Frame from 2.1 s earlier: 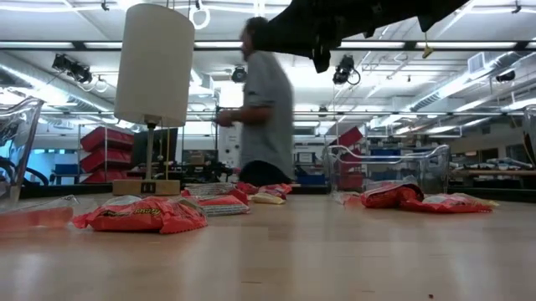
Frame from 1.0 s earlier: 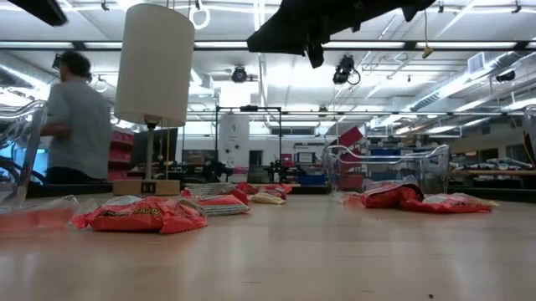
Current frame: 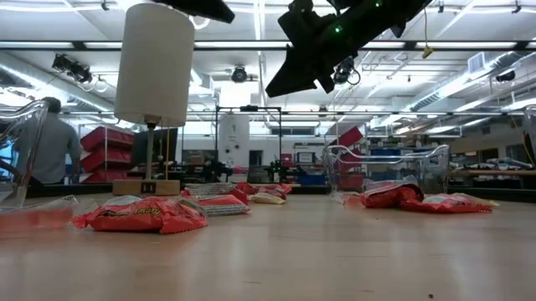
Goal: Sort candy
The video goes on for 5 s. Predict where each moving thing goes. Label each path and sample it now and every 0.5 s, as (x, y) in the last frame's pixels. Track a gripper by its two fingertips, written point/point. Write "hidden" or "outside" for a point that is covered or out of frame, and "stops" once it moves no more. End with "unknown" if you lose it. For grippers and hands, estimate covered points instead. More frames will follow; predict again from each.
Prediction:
small pink candy in clear wrapper: hidden hidden hidden hidden hidden hidden hidden hidden (203, 146) (178, 80) (176, 72)
robot's left gripper: (232, 21)/(230, 19) (199, 28)/(196, 26) (162, 40)/(159, 38) (143, 41)/(142, 38) (136, 37)/(135, 35) (136, 38)/(135, 35) (138, 53)/(137, 50) (142, 47)/(141, 44) (150, 67)/(150, 63) (157, 87)/(154, 77) (166, 78)/(164, 67)
robot's right gripper: (267, 92)/(268, 94) (262, 87)/(264, 89) (239, 105)/(242, 107) (215, 137)/(219, 137) (225, 158)/(232, 157) (234, 194)/(241, 190) (241, 196)/(243, 194) (233, 190)/(233, 190) (205, 149)/(205, 149) (190, 87)/(190, 87) (190, 83)/(190, 83)

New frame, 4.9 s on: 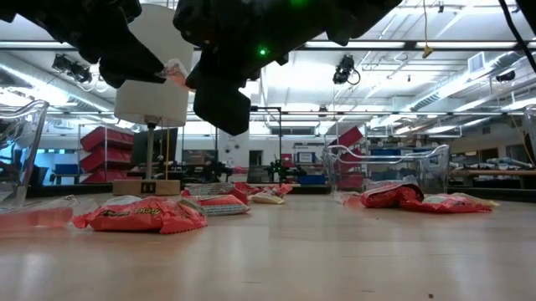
small pink candy in clear wrapper: (175, 74) (178, 64) (181, 54) (176, 38) hidden hidden hidden hidden hidden hidden hidden
robot's left gripper: (165, 80)/(162, 69) (168, 69)/(168, 67) (176, 47)/(176, 47) (102, 13)/(102, 13) outside outside outside outside outside outside outside
robot's right gripper: (191, 85)/(191, 85) (189, 80)/(189, 80) (194, 79)/(198, 76) (227, 109)/(232, 102) (233, 130)/(238, 124) (225, 131)/(231, 125) (220, 129)/(226, 124) (216, 128)/(222, 124) (216, 128)/(222, 124) (212, 126)/(218, 121) (212, 98)/(218, 95)

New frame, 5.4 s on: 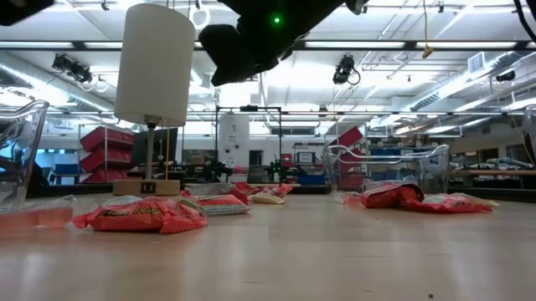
robot's left gripper: outside (119, 30)/(109, 26) (144, 21)/(139, 19) outside outside outside outside outside outside stops
robot's right gripper: (215, 84)/(221, 82) (173, 51)/(176, 57) outside/(157, 1) (117, 37)/(125, 45) (78, 84)/(94, 94) (78, 106)/(99, 116) (53, 155)/(79, 159) (73, 186)/(95, 184) (56, 161)/(81, 164) (48, 186)/(74, 185) (70, 213)/(84, 209)

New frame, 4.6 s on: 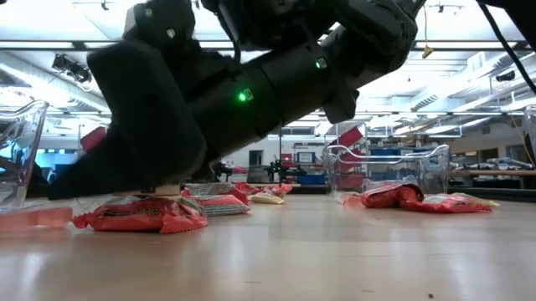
pink gummy in clear wrapper: (33, 217) (30, 211) (32, 201) (75, 208) (129, 208) (129, 208) (129, 208) (129, 208) (125, 210) (117, 193) (99, 132)
orange Reese's packet: (141, 216) (140, 214) (137, 209) (170, 210) (218, 208) (218, 208) (218, 208) (218, 208) (220, 208) stops
orange packet with white label: (215, 205) (216, 205) (217, 205) (229, 203) (245, 202) stops
candy in silvery clear wrapper: (134, 206) hidden hidden hidden (211, 201) (211, 201) (211, 201) (211, 201) hidden (216, 199) (216, 199)
robot's right gripper: (54, 196)/(79, 193) (71, 211)/(83, 209) (78, 195)/(78, 195) (125, 213)/(127, 212) (155, 164)/(165, 159) (153, 172)/(165, 167) (150, 175)/(162, 171) (153, 183)/(165, 179) (150, 202)/(161, 197) (154, 201)/(155, 201) (132, 139)/(132, 139)

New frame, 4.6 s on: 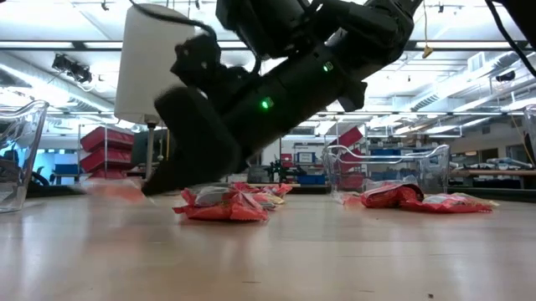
pink gummy in clear wrapper: (116, 189) (95, 118) (75, 46) (73, 29) (74, 24) (75, 19) (75, 15) (75, 12) hidden hidden hidden
robot's right gripper: (146, 190)/(146, 190) (122, 116)/(122, 116) (97, 36)/(97, 36) (99, 36)/(99, 36) (99, 29)/(99, 30) (97, 20)/(97, 20) (96, 16)/(96, 16) (96, 15)/(96, 15) (96, 11)/(96, 11) (97, 9)/(99, 20) (103, 16)/(106, 33)

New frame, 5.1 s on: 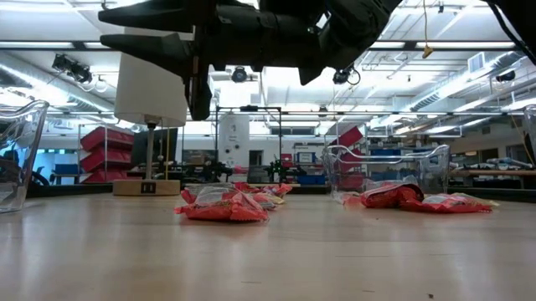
robot's right gripper: (103, 17)/(106, 34) (104, 17)/(106, 33) (104, 17)/(106, 33) (104, 17)/(107, 33) (104, 17)/(107, 33) (104, 17)/(107, 33) outside (205, 68)/(207, 75) (244, 172)/(243, 171) (240, 191)/(241, 190) (236, 190)/(239, 190)

